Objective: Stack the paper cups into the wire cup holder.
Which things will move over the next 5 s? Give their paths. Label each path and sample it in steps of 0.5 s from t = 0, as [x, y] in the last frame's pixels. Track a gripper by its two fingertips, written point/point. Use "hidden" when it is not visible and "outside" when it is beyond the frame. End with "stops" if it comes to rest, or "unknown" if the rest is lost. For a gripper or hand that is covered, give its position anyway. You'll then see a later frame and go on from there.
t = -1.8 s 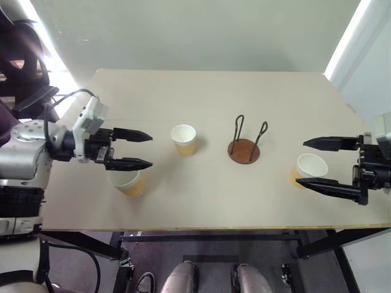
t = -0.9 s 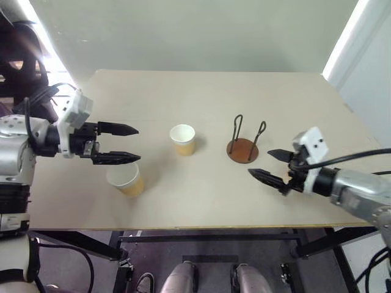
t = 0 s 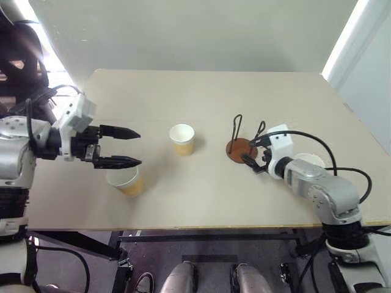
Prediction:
wire cup holder with wooden base: [246, 142] [246, 142] [233, 150] [222, 165] [211, 180] [209, 185] stops
left gripper: [141, 136]/[142, 162] [141, 139]/[143, 164] [142, 139]/[144, 165] [143, 138]/[144, 165] [143, 138]/[144, 164] [144, 136]/[145, 162] [145, 136]/[145, 162] [140, 125]/[141, 151] [136, 115]/[138, 143] [143, 120]/[142, 150] [146, 127]/[145, 157]
right gripper: [249, 143]/[241, 156] [241, 142]/[238, 150] [234, 153]/[234, 156] [224, 167]/[224, 170] [215, 181]/[213, 185] [213, 186]/[212, 189] [214, 189]/[213, 192] [238, 182]/[234, 199] [279, 164]/[273, 188] [306, 158]/[299, 180] [307, 164]/[300, 181]

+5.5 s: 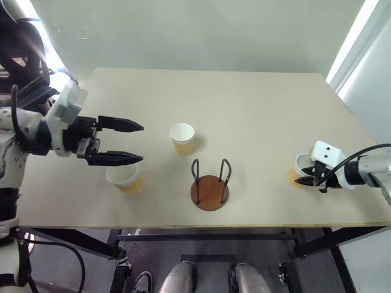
yellow and white paper cup: [308, 170] [301, 155] [242, 133] [211, 142] [211, 156] [213, 159] [206, 168] [204, 177] [203, 181] stops
yellow and white paper cup: [126, 178] [123, 178] [120, 179] [119, 179] [119, 179] [119, 179] [119, 179] [119, 179] [116, 180] [117, 176] [124, 164]
yellow and white paper cup: [183, 140] [180, 139] stops
left gripper: [144, 129]/[144, 158] [142, 130]/[142, 160] [141, 135]/[140, 164] [140, 140]/[140, 169] [137, 135]/[135, 164] [131, 131]/[130, 160] [131, 133]/[131, 162] [123, 141]/[122, 171] [115, 157]/[112, 188] [120, 163]/[117, 191] [126, 158]/[126, 177]
right gripper: [301, 170]/[294, 181] [301, 157]/[291, 164] [245, 134]/[233, 144] [214, 142]/[202, 154] [213, 157]/[203, 169] [213, 160]/[204, 172] [203, 166]/[201, 178] [215, 144]/[213, 165] [263, 110]/[266, 145] [285, 110]/[289, 150] [285, 126]/[287, 164]

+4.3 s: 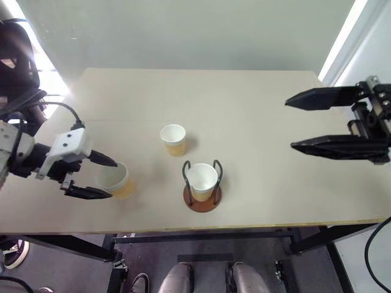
wire cup holder with wooden base: [205, 188] [206, 188] [207, 188] [208, 187] [209, 188] [216, 191] [215, 190] [214, 190] stops
yellow and white paper cup: [202, 182] [204, 181] [206, 181] [208, 180] [209, 182] [217, 185] [216, 184] [215, 183] stops
yellow and white paper cup: [114, 181] [121, 169] [129, 157] [147, 146] [198, 141] [216, 153] [217, 158] [215, 163] [212, 169] [211, 176] [214, 176]
yellow and white paper cup: [174, 140] [177, 139] [179, 139] [181, 139] [183, 139] [191, 141] stops
left gripper: [118, 165]/[113, 196] [124, 160]/[122, 183] [129, 155]/[131, 169] [145, 149]/[150, 157] [192, 142]/[198, 155] [211, 153]/[214, 166] [211, 158]/[214, 171] [210, 163]/[211, 176] [213, 157]/[208, 175] [221, 128]/[209, 148] [182, 133]/[176, 149]
right gripper: [285, 104]/[290, 145] [285, 120]/[288, 158] [285, 136]/[286, 172] [290, 149]/[288, 184] [308, 154]/[302, 190] [312, 158]/[302, 195] [314, 158]/[303, 195] [315, 158]/[303, 195] [313, 156]/[301, 192] [303, 144]/[293, 178] [285, 132]/[277, 163]

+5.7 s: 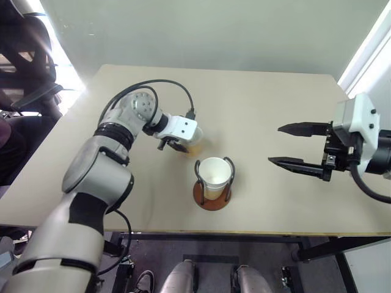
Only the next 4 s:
yellow and white paper cup: [191, 141] [199, 114] [215, 128] [216, 152] [212, 157] [214, 168] [212, 173] stops
left gripper: [191, 142]/[188, 153] [197, 118]/[198, 126] [207, 129]/[210, 140] [208, 152]/[209, 163] [204, 158]/[203, 168] [210, 164]/[199, 177] [211, 132]/[195, 156] [159, 120]/[156, 141] [125, 132]/[129, 149]
right gripper: [277, 129]/[268, 159] [298, 134]/[288, 166] [317, 146]/[306, 182] [321, 154]/[309, 191] [320, 155]/[307, 191] [319, 154]/[305, 190] [322, 152]/[309, 186] [329, 152]/[318, 181] [331, 157]/[323, 182]

